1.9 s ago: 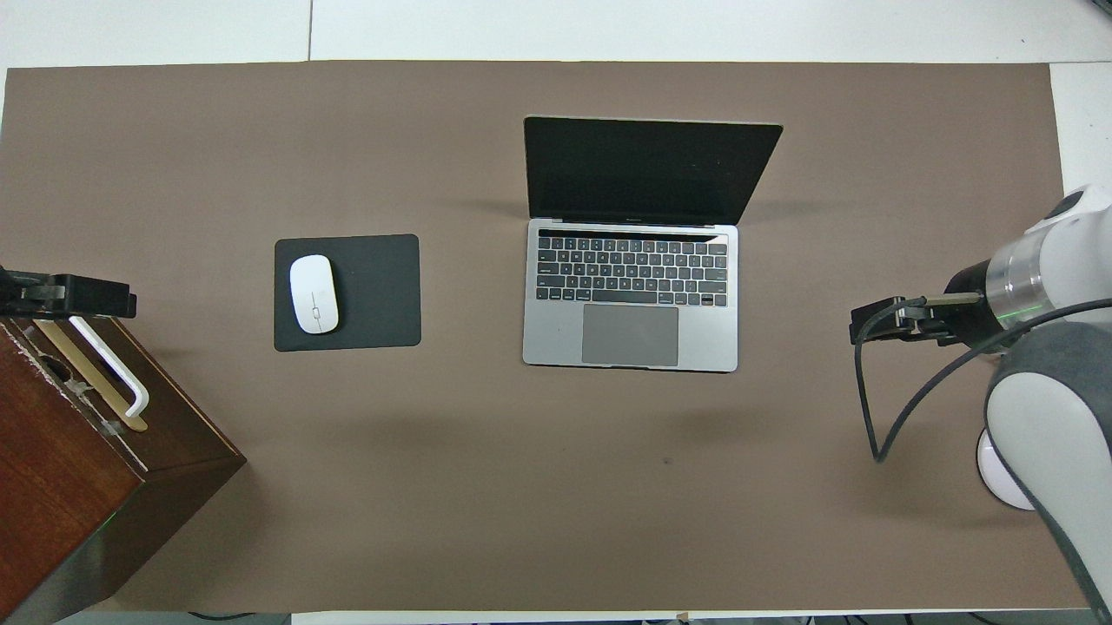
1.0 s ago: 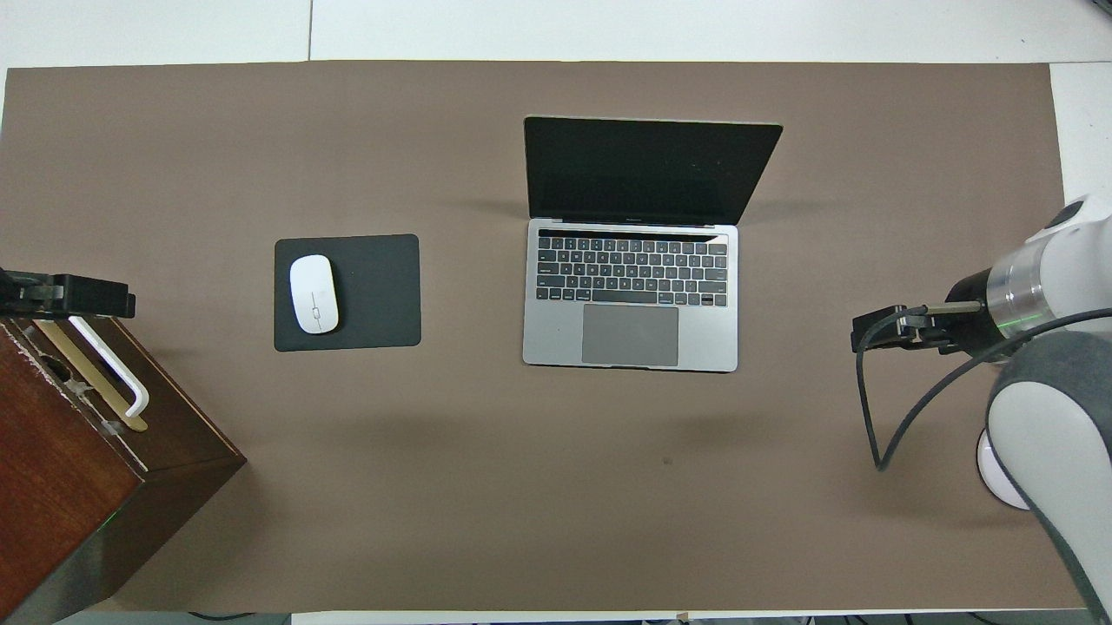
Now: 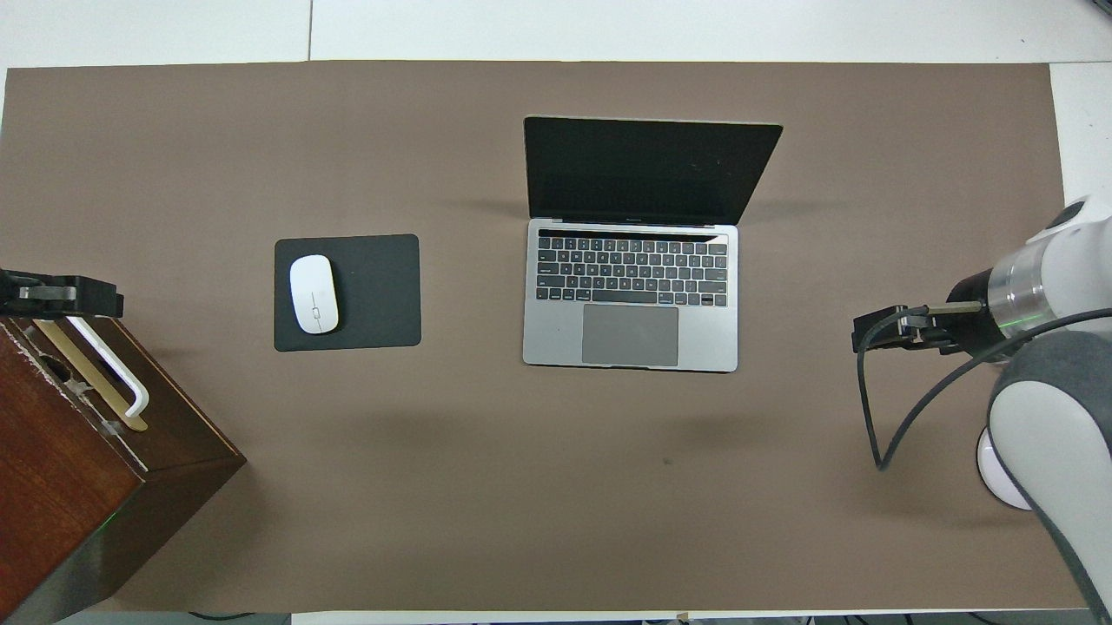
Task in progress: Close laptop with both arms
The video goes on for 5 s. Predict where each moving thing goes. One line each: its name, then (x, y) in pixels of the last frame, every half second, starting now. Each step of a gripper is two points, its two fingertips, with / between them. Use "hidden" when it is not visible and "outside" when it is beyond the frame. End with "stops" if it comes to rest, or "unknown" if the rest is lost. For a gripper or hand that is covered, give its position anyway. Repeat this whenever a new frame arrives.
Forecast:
robot's left gripper: (91, 302)/(61, 303) (73, 287)/(72, 287) (77, 231)/(76, 231) (162, 198)/(161, 198) (260, 199)/(259, 199) (361, 219)/(360, 219) (438, 238)/(438, 238) (494, 275)/(494, 275) (529, 304)/(529, 304) (532, 318)/(531, 318) (535, 324)/(535, 324)
robot's right gripper: (945, 341)/(866, 338) (961, 314)/(882, 320) (1015, 236)/(936, 269) (1029, 149)/(950, 188) (961, 97)/(890, 134) (883, 96)/(837, 118) (864, 115)/(864, 115) (820, 124)/(819, 124) (773, 140)/(773, 140) (731, 155)/(730, 155) (729, 126)/(729, 126)

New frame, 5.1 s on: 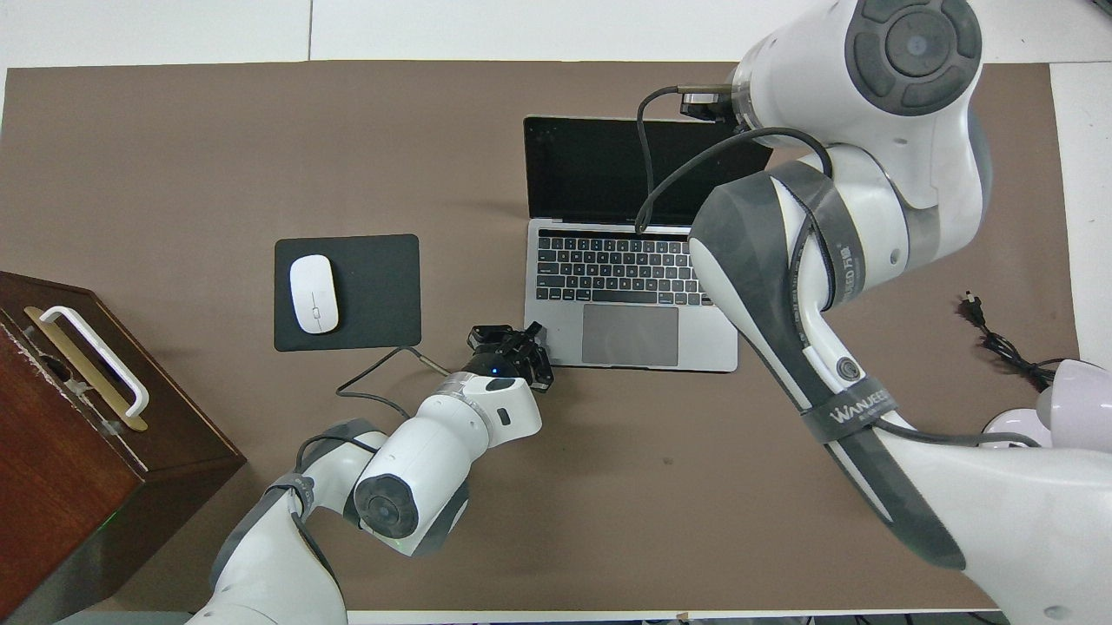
silver laptop: (643, 243) (643, 243) (643, 243) (643, 243) (643, 243) (643, 243) (643, 243) (643, 246) (642, 267) (639, 292) (638, 293)
robot's right gripper: (724, 115)/(723, 115) (696, 101)/(695, 101) (687, 81)/(687, 80) (693, 77)/(692, 76) (695, 76)/(694, 76) (668, 88)/(667, 87) (622, 103)/(621, 103) (622, 123)/(622, 123) (614, 198)/(613, 198) (613, 251)/(612, 251) (621, 286)/(620, 285)

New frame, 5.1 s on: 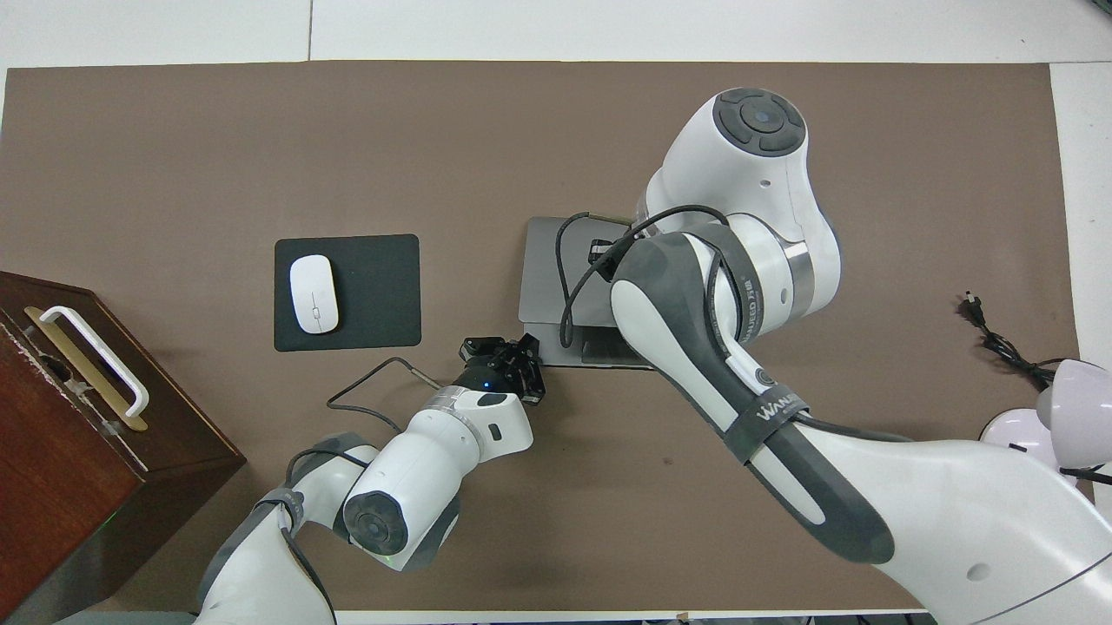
robot's left gripper: (526, 339)/(526, 338) (527, 339)/(526, 338) (527, 339)/(526, 338) (527, 339)/(526, 338) (527, 339)/(526, 338) (526, 338)/(526, 338) (520, 339)/(519, 338) (461, 350)/(461, 349) (377, 350)/(356, 343) (282, 332)/(207, 322) (194, 297)/(112, 297)
robot's right gripper: (621, 289)/(621, 289) (619, 302)/(618, 302) (601, 316)/(600, 316) (593, 325)/(593, 325) (594, 326)/(593, 325) (597, 323)/(596, 322) (645, 288)/(645, 288) (717, 257)/(716, 257) (858, 269)/(858, 269) (983, 314)/(919, 314) (1068, 317)/(970, 324)

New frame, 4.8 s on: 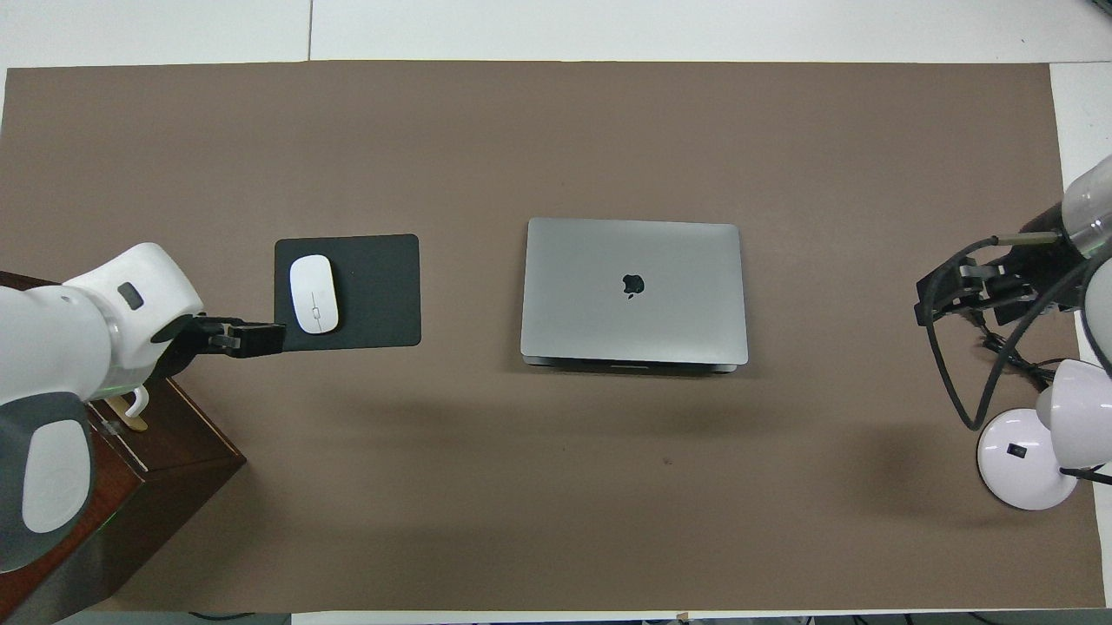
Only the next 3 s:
robot's left gripper: (234, 308)/(155, 304) (138, 300)/(46, 299) (81, 271)/outside (91, 291)/outside (98, 290)/outside (95, 269)/outside (94, 268)/outside
robot's right gripper: (1035, 315)/(941, 315) (1098, 320)/(1001, 328) (1089, 326)/(991, 329) (1087, 329)/(988, 330) (1088, 329)/(988, 331) (1090, 333)/(990, 335) outside/(1015, 338)

